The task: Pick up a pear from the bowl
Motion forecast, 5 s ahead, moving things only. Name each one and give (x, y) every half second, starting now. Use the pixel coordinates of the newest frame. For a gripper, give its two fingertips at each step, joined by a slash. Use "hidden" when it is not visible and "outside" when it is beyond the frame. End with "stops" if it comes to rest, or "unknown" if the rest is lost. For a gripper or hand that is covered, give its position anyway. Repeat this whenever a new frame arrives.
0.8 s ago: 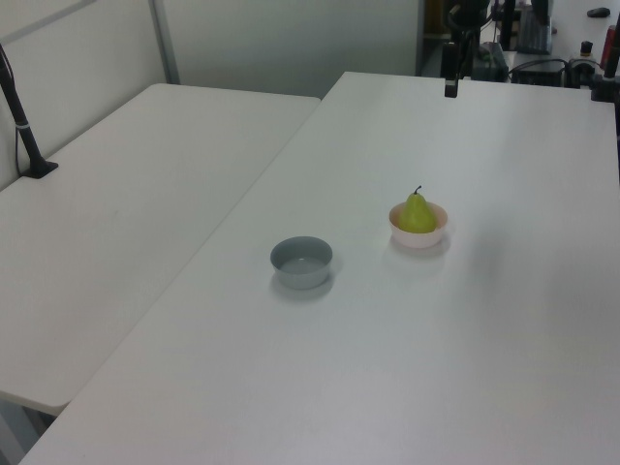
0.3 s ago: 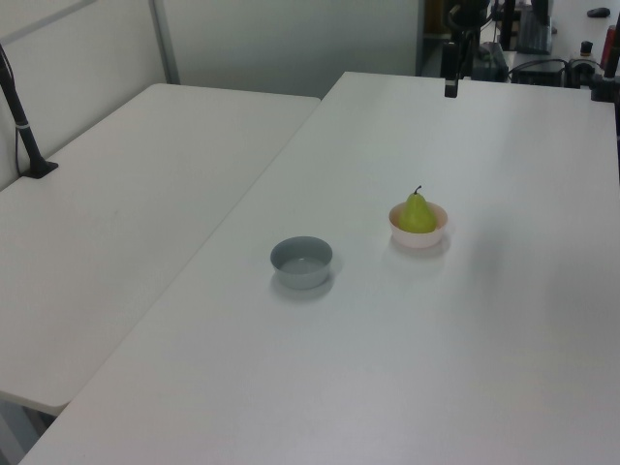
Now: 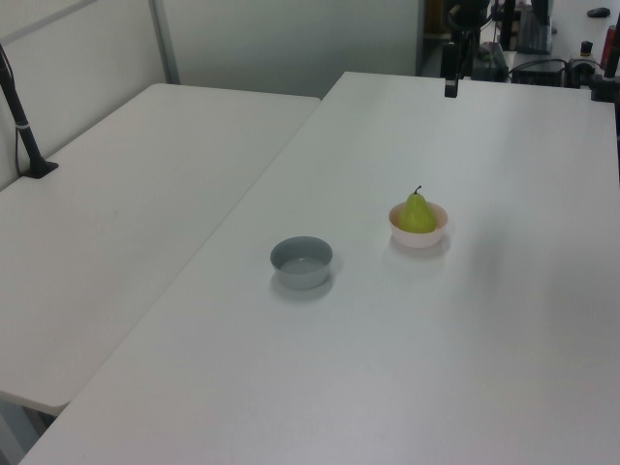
green pear: (417, 216) (417, 216) (417, 216) (417, 216) (417, 216) (417, 216) (417, 215) (417, 205) (422, 173) (432, 134) (425, 128)
gripper: (466, 77)/(451, 96) (465, 77)/(451, 97) (462, 86)/(452, 106) (437, 143)/(433, 166) (424, 186)/(422, 211) (419, 202)/(418, 227) (418, 207)/(418, 227) (417, 202)/(417, 223) (423, 165)/(423, 185) (433, 124)/(430, 140) (431, 115)/(425, 130)

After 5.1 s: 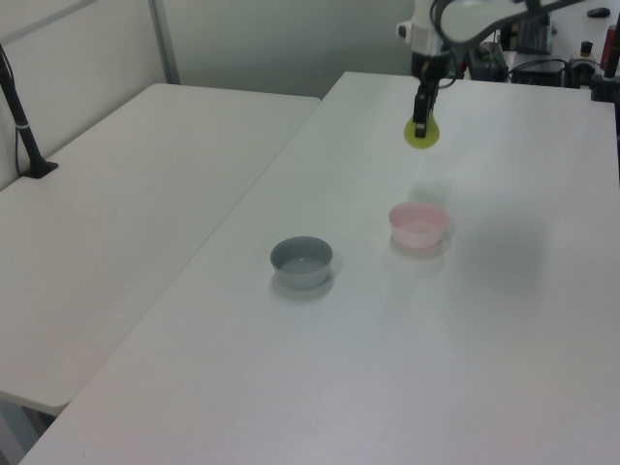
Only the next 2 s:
green pear: (421, 129) (411, 168) stops
gripper: (426, 123)/(420, 139) (416, 160)/(410, 175) (416, 158)/(409, 176) (422, 120)/(414, 140) (444, 94)/(430, 114)

